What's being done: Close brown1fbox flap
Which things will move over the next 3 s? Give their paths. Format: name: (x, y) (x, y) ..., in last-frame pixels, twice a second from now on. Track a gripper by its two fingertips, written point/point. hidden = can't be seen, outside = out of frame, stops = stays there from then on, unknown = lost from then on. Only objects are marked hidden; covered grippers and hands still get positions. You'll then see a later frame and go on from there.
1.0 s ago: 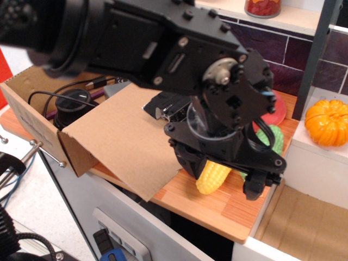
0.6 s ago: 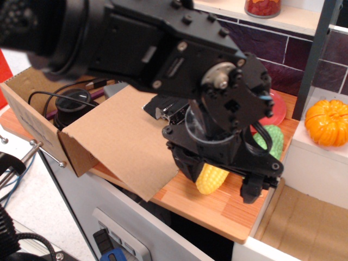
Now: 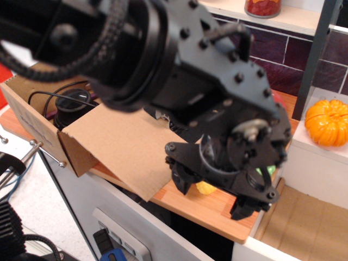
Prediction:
brown cardboard box flap: (159, 123) (159, 123) (159, 123) (159, 111) (152, 73) (119, 52) (98, 50)
black robot gripper: (184, 194)/(236, 219) (189, 191)/(238, 215) (195, 188)/(240, 212) (184, 171)/(229, 203) (155, 136)/(198, 188) (82, 63)/(112, 111) (35, 44)/(50, 82)

